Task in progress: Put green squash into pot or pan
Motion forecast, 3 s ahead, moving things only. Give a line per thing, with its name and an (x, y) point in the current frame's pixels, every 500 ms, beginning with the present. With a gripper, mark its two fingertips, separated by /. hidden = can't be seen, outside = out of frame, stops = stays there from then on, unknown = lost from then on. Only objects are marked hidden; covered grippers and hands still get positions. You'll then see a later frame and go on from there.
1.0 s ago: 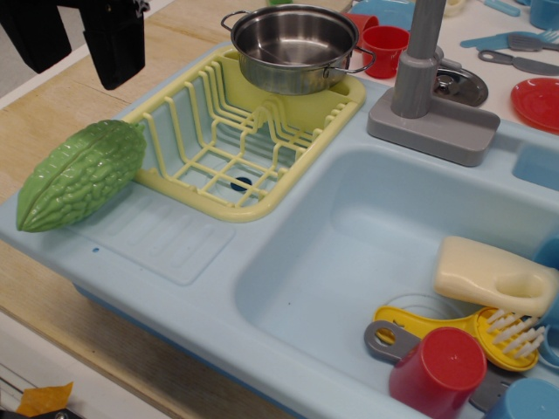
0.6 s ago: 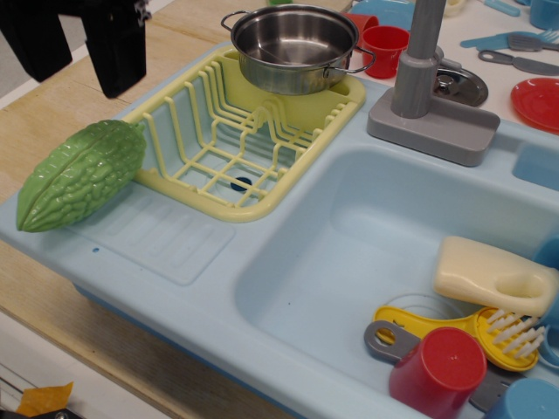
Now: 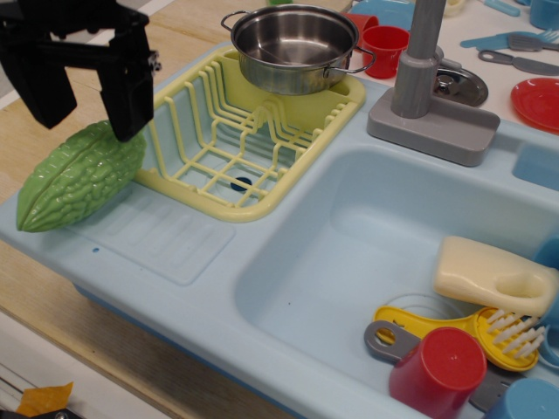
green bumpy squash: (82, 175) (79, 175) (82, 169) (161, 16) (240, 0) (276, 6) (312, 33)
black robot gripper: (60, 119)/(135, 132) (48, 169)/(125, 177) (51, 176)/(126, 184) (134, 22)/(202, 37) (211, 0)/(274, 6) (244, 0)/(307, 11) (249, 0)/(315, 7)

